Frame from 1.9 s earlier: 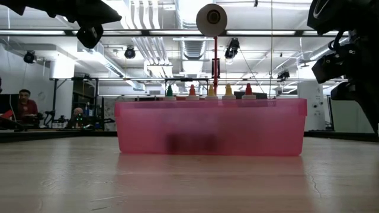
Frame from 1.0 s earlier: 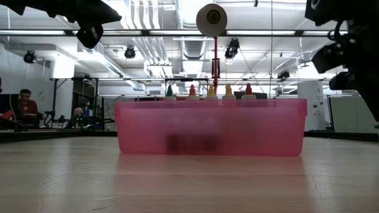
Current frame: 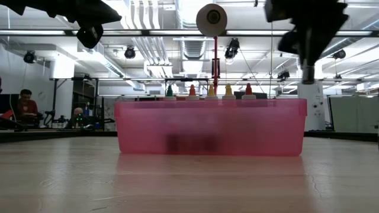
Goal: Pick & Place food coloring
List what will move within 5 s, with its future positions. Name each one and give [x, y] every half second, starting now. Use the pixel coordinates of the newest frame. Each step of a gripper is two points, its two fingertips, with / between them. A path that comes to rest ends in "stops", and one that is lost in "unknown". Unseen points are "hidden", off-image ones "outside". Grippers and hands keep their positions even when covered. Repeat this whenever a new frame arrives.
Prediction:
brown food coloring bottle: [307, 72] [265, 82] [245, 96] [235, 101] [227, 100] [230, 106] hidden hidden hidden hidden hidden
robot's right gripper: [310, 67]/[307, 69] [263, 73]/[259, 75] [244, 94]/[240, 95] [241, 100]/[235, 100] [231, 99]/[225, 99] [235, 105]/[228, 105] [233, 125]/[226, 125] [229, 126]/[222, 125] [233, 126]/[226, 125] stops

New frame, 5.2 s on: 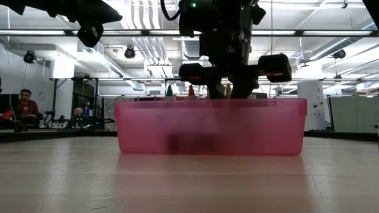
robot's right gripper: [228, 120]/[218, 120] [223, 107]/[210, 106] [243, 90]/[232, 93] [278, 69]/[267, 76] [321, 70]/[311, 75] [355, 86]/[346, 90] [374, 94]/[355, 102] outside/[365, 120] outside/[374, 128] outside/[364, 130] outside/[367, 134]

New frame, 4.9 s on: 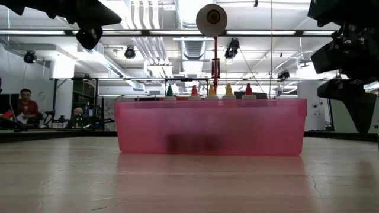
green food coloring bottle: hidden hidden hidden [376, 133] [364, 101] [323, 67] [304, 78] [280, 68] [259, 77] [251, 98] hidden
robot's right gripper: outside/[366, 133] outside/[369, 136] outside/[376, 136] outside [370, 98]/[364, 100] [328, 62]/[322, 65] [309, 75]/[303, 77] [284, 66]/[278, 67] [257, 71]/[251, 71] [255, 99]/[249, 99] [254, 107]/[248, 106]

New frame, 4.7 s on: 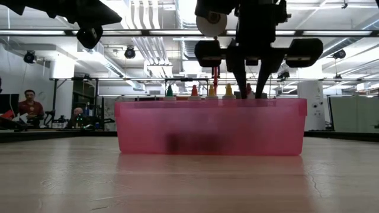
robot's right gripper: [254, 104]/[247, 104] [256, 117]/[249, 117] [251, 128]/[245, 128] [253, 130]/[247, 130] [257, 131]/[244, 132] [255, 131]/[242, 131] [243, 119]/[230, 119] [238, 110]/[227, 111] [238, 81]/[228, 85] [251, 39]/[243, 47] outside/[293, 12]

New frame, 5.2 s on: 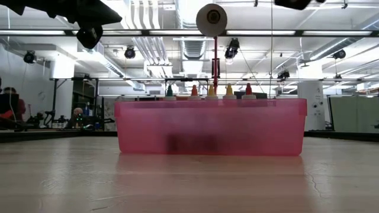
robot's right gripper: outside outside/[375, 9] outside outside outside outside outside outside outside outside outside

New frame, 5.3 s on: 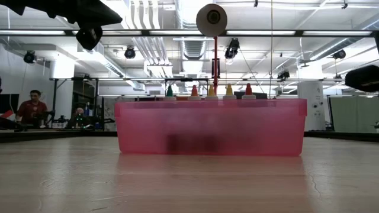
orange food coloring bottle: hidden hidden [348, 77] [297, 70] [276, 80] [259, 81] [249, 92] hidden hidden hidden hidden
robot's right gripper: outside outside [350, 73]/[342, 76] [295, 63]/[290, 65] [281, 80]/[275, 82] [260, 78]/[254, 80] [253, 96]/[246, 97] [246, 114]/[239, 115] [240, 131]/[233, 130] [243, 131]/[230, 131] [233, 115]/[217, 115]

